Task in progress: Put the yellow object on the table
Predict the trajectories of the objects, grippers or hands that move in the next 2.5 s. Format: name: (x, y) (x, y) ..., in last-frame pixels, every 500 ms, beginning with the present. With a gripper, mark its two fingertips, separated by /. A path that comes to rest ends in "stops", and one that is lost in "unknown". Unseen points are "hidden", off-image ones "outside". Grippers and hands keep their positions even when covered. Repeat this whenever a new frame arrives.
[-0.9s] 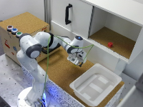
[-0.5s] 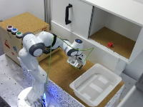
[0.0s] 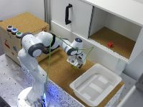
gripper: (78, 64)/(74, 62) (78, 62)/(71, 58) (77, 61)/(71, 57) (77, 60)/(70, 57) (74, 55)/(67, 52) (69, 52)/(62, 50)

